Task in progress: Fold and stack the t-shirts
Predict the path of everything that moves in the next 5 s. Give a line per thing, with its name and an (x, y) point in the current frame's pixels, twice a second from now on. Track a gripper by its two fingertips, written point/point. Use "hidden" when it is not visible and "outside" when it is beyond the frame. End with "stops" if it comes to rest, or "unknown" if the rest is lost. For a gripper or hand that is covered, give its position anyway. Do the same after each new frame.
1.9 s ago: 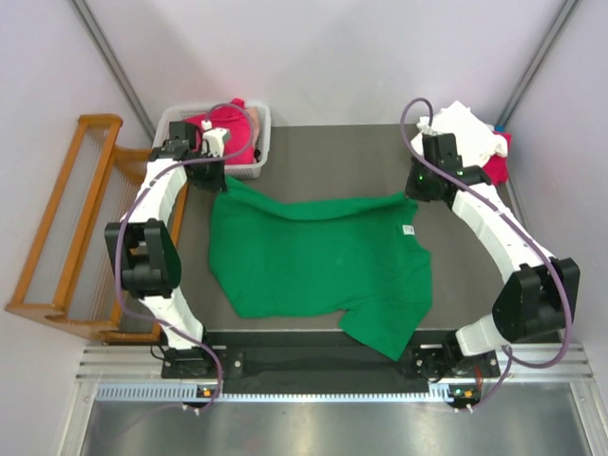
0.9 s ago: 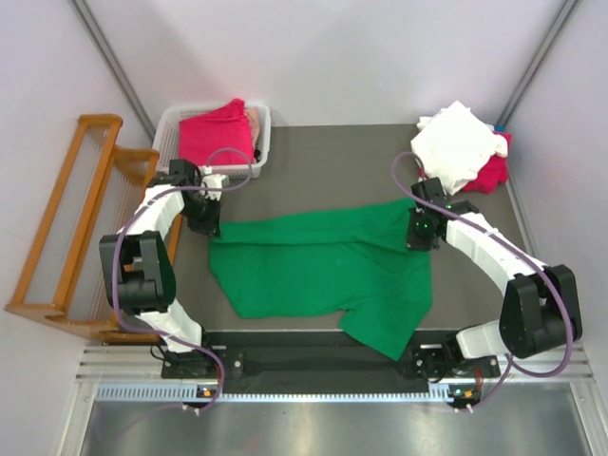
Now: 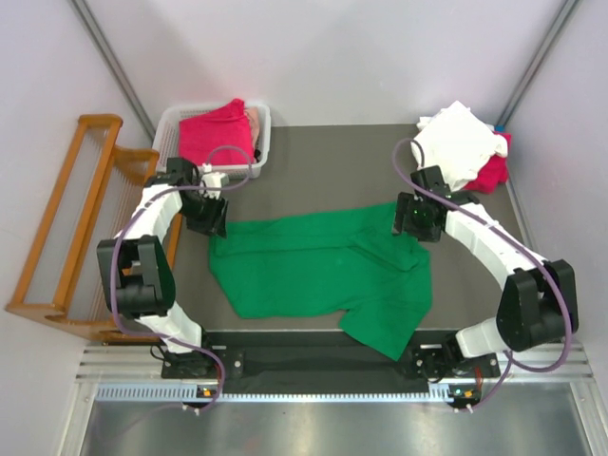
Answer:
robot's left gripper: (212, 234)/(225, 238) (232, 229)/(242, 231) (230, 240)/(240, 242) (231, 236)/(241, 238) (232, 235)/(242, 237) (232, 238)/(241, 240) (230, 237)/(240, 239) (229, 225)/(238, 227) (227, 230)/(237, 232) stops
robot's right gripper: (394, 233)/(416, 237) (383, 234)/(402, 238) (381, 229)/(398, 233) stops

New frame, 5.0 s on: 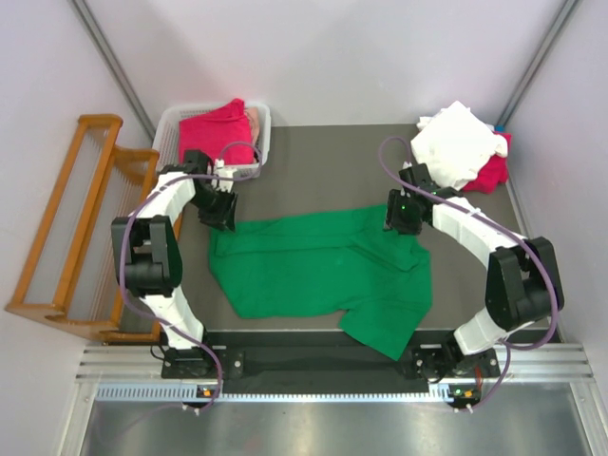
robot's left gripper: (223, 230)/(233, 232) (224, 235)/(234, 237) (224, 239)/(234, 242) (221, 236)/(230, 238) (214, 236)/(224, 237) (216, 236)/(226, 237) (222, 240)/(222, 240) (223, 245)/(223, 245) (221, 265)/(222, 266) (211, 283)/(221, 290) (216, 238)/(228, 243)

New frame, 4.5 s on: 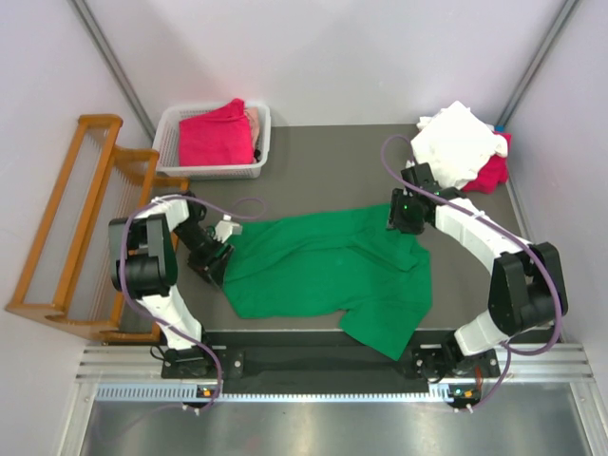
robot's left gripper: (211, 282)/(221, 289) (216, 235)/(229, 240) (245, 240)/(258, 245) (243, 244)/(257, 248) (242, 244)/(256, 249) (239, 245)/(253, 250) (237, 245)/(251, 251) (234, 244)/(248, 251) (230, 245)/(245, 253) (226, 245)/(241, 252) (224, 245)/(239, 253)
robot's right gripper: (388, 228)/(399, 230) (388, 229)/(399, 231) (380, 237)/(390, 239) (370, 236)/(380, 237) (363, 240)/(365, 241) (375, 258)/(380, 257) (381, 262)/(397, 262) (367, 209)/(385, 210) (370, 228)/(387, 229) (379, 221)/(394, 225) (410, 211)/(423, 218)

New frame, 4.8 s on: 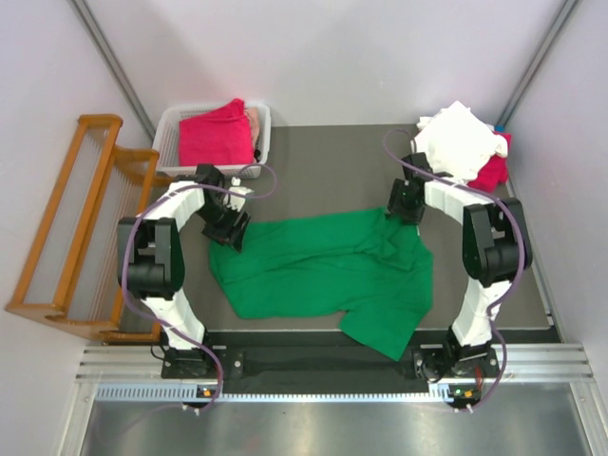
robot's right gripper: (389, 217)/(404, 222) (418, 202)/(431, 209) (375, 220)/(390, 223) (379, 240)/(395, 242) (375, 256)/(391, 257) (379, 264)/(396, 265) (373, 227)/(386, 228) (373, 235)/(385, 236) (375, 256)/(387, 256) (377, 255)/(390, 255) (374, 221)/(386, 222)

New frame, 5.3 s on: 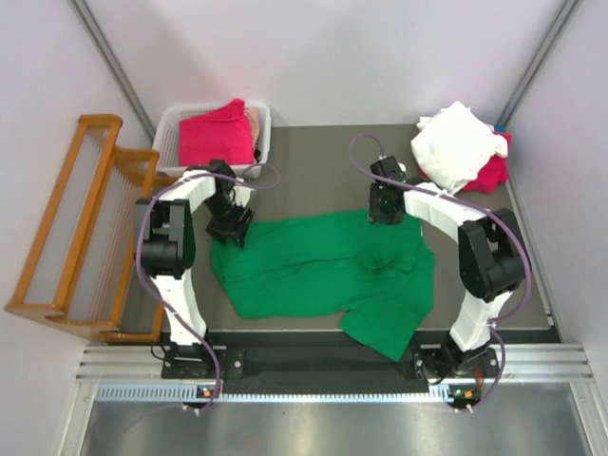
robot's left gripper: (224, 244)/(241, 250) (224, 243)/(241, 246) (224, 231)/(241, 235) (220, 229)/(238, 235) (215, 226)/(234, 232) (217, 212)/(236, 218) (216, 206)/(236, 212) (222, 246)/(240, 252) (220, 246)/(239, 251) (219, 212)/(238, 217) (215, 205)/(234, 210)
robot's right gripper: (373, 221)/(384, 222) (373, 221)/(385, 223) (374, 230)/(385, 231) (379, 228)/(390, 229) (380, 228)/(391, 230) (382, 221)/(393, 223) (384, 223)/(396, 225) (386, 221)/(397, 223) (387, 224)/(398, 225) (390, 222)/(401, 224) (392, 222)/(403, 224)

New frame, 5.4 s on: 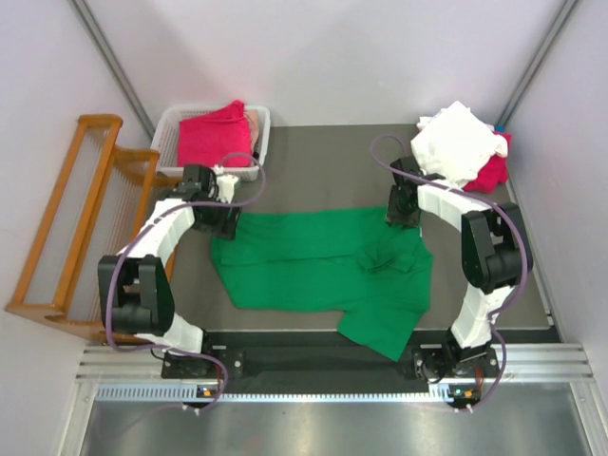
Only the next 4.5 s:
robot's left gripper: (213, 232)/(233, 239) (216, 257)/(234, 265) (215, 255)/(234, 262) (213, 244)/(232, 251) (208, 235)/(228, 240) (216, 232)/(232, 234) (215, 227)/(231, 228) (216, 228)/(228, 230) (221, 229)/(221, 229) (221, 228)/(221, 228)

